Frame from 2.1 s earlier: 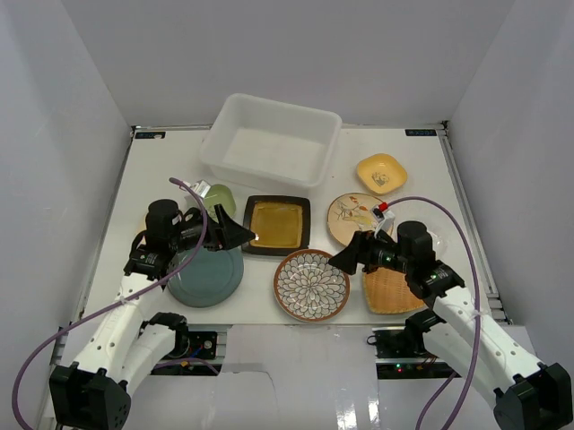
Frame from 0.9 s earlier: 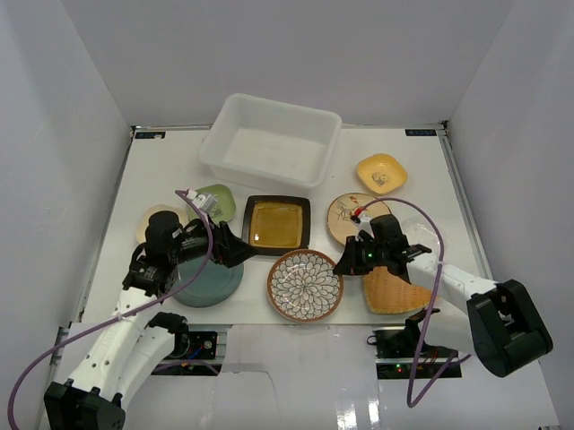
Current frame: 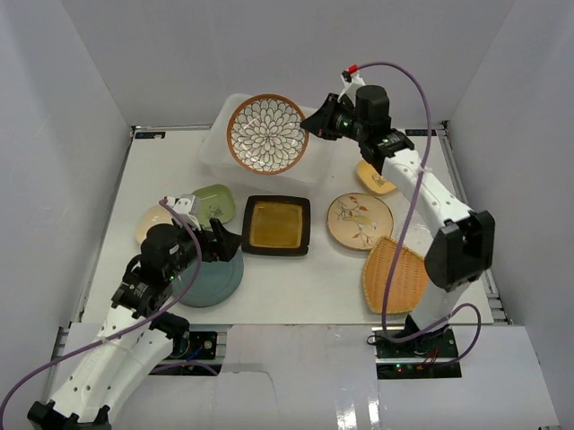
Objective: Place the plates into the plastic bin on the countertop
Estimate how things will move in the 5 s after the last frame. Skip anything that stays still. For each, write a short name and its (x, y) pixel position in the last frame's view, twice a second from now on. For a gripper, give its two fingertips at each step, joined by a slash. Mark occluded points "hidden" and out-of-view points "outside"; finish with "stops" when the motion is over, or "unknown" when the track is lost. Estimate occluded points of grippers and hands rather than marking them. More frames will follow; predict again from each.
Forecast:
petal-patterned plate with brown rim: (267, 133) (271, 144) (268, 158) (271, 158) (271, 158) (271, 158) (271, 158) hidden (271, 158) stops
black and amber square plate: (276, 226) (276, 226) (276, 226) (276, 226) (278, 227) (282, 229) (283, 205) (274, 152) (272, 140) (272, 148) (276, 151)
robot's left gripper: (218, 233)/(243, 237) (222, 236)/(247, 240) (223, 239)/(249, 242) (224, 242)/(249, 242) (222, 227)/(248, 230) (225, 223)/(251, 228) (195, 215)/(224, 213) (194, 216)/(223, 214) (200, 218)/(228, 216) stops
robot's right gripper: (303, 123)/(303, 123) (295, 140)/(295, 140) (282, 134)/(303, 137) (314, 198)/(321, 199) (304, 238)/(314, 244) (304, 236)/(304, 237) (317, 190)/(317, 190) (296, 125)/(296, 125) (296, 124)/(296, 124) (292, 137)/(304, 144) (285, 122)/(309, 121)

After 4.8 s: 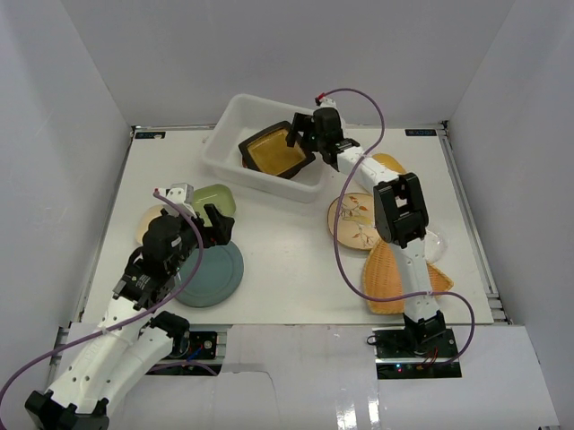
teal round plate: (205, 271) (205, 271) (205, 271) (200, 271) (227, 233) (256, 190) (278, 141) (277, 141) (278, 146) (281, 151) (281, 151)
robot's left gripper: (204, 219)/(232, 218) (197, 217)/(225, 215) (191, 214)/(219, 212) (192, 214)/(220, 212) (192, 214)/(220, 212) (180, 207)/(210, 204) (187, 208)/(216, 207) (241, 234)/(260, 232) (268, 254)/(286, 250) (309, 250)/(328, 249) (323, 229)/(339, 225)
robot's right gripper: (288, 137)/(311, 141) (280, 153)/(301, 150) (248, 267)/(261, 266) (228, 274)/(231, 275) (258, 279)/(258, 279) (289, 240)/(289, 240) (307, 143)/(307, 143) (297, 142)/(297, 143) (292, 143)/(311, 150) (312, 130)/(338, 132) (329, 205)/(347, 203)

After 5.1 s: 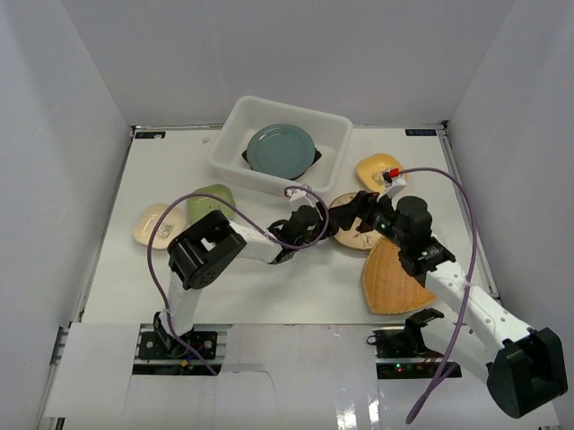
beige round plate with bird design: (360, 221) (357, 223) (309, 253) (302, 237) (297, 150) (286, 150) (280, 154) stops
robot's left gripper: (324, 226)/(339, 222) (329, 220)/(330, 220) (281, 246)/(282, 246) (267, 234)/(268, 234) (266, 143)/(267, 142) (259, 145)/(260, 145) (248, 144)/(270, 136) (227, 141)/(252, 133) (248, 226)/(268, 223) (336, 283)/(357, 285) (367, 277)/(372, 277)
robot's right gripper: (330, 209)/(348, 207) (333, 215)/(350, 213) (329, 222)/(345, 219) (332, 229)/(346, 225) (349, 226)/(362, 221) (342, 237)/(355, 233) (332, 251)/(347, 248) (323, 259)/(339, 255) (353, 250)/(372, 249) (372, 211)/(385, 209) (363, 231)/(375, 229)

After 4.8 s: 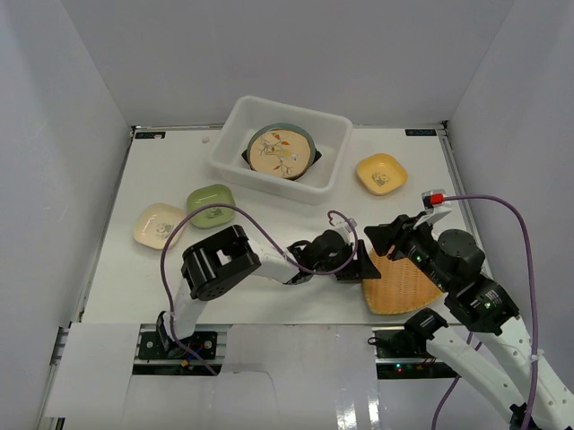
fan-shaped wicker plate: (402, 278) (391, 284) (315, 194) (289, 148) (281, 145) stops
robot's left gripper: (364, 277)/(380, 276) (360, 278)/(360, 278) (286, 206)/(286, 206) (259, 127)/(259, 127) (250, 153)/(269, 142) (229, 139)/(253, 131) (214, 202)/(236, 194) (198, 241)/(217, 226) (198, 247)/(216, 227) (194, 238)/(211, 219) (197, 234)/(213, 217)
robot's right gripper: (365, 227)/(377, 225) (364, 230)/(376, 228) (386, 222)/(386, 222) (381, 230)/(381, 230) (374, 241)/(381, 242) (368, 246)/(390, 248) (387, 246)/(408, 249) (390, 242)/(399, 243) (393, 218)/(393, 218) (299, 142)/(299, 142) (266, 166)/(270, 158)

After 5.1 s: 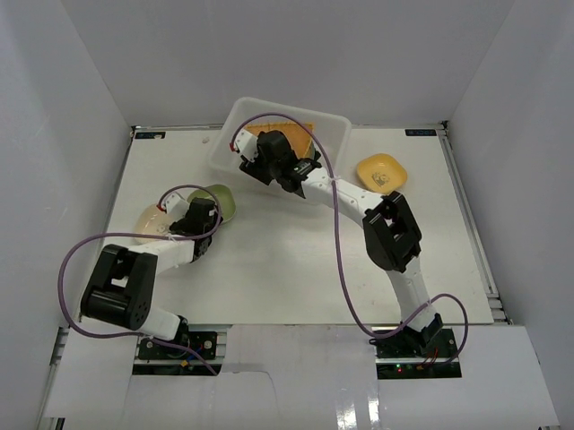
small green square dish: (211, 206) (229, 209) (229, 196) (265, 140) (276, 147) (274, 149) (274, 149) (274, 149) hidden hidden hidden
small yellow square dish: (381, 174) (381, 174) (381, 174) (381, 174) (376, 171) (358, 135) (288, 122) (276, 145) stops
small cream square dish: (160, 226) (160, 226) (160, 226) (160, 226) (160, 226) (160, 226) (160, 226) (160, 226) (160, 226) (179, 204) (231, 136)
robot's left gripper: (198, 231)/(212, 216) (207, 221)/(207, 221) (207, 204)/(207, 204) (241, 143)/(241, 143) (247, 152)/(258, 148) (218, 146)/(239, 137) (150, 241)/(168, 220) (134, 273)/(146, 245) (149, 266)/(159, 240) (155, 238)/(155, 238) (216, 155)/(216, 155)
robot's right gripper: (261, 168)/(272, 150) (345, 140)/(370, 136) (392, 171)/(417, 183) (386, 187)/(398, 195) (398, 187)/(398, 187) (371, 142)/(371, 142) (306, 135)/(306, 135) (293, 149)/(298, 152) (295, 147)/(313, 157) (316, 175)/(336, 178) (344, 224)/(359, 224)

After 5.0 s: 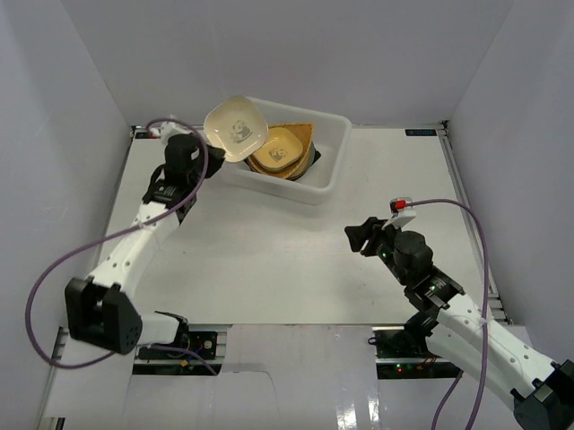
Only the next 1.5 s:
small cream square dish: (236, 129) (279, 122) (275, 147) (275, 148)
robot's left gripper: (221, 151)/(221, 151) (260, 138)/(260, 138) (250, 149)/(270, 135) (234, 147)/(262, 140)
robot's right gripper: (346, 227)/(359, 226) (350, 240)/(364, 238) (351, 238)/(368, 236) (360, 224)/(388, 219)

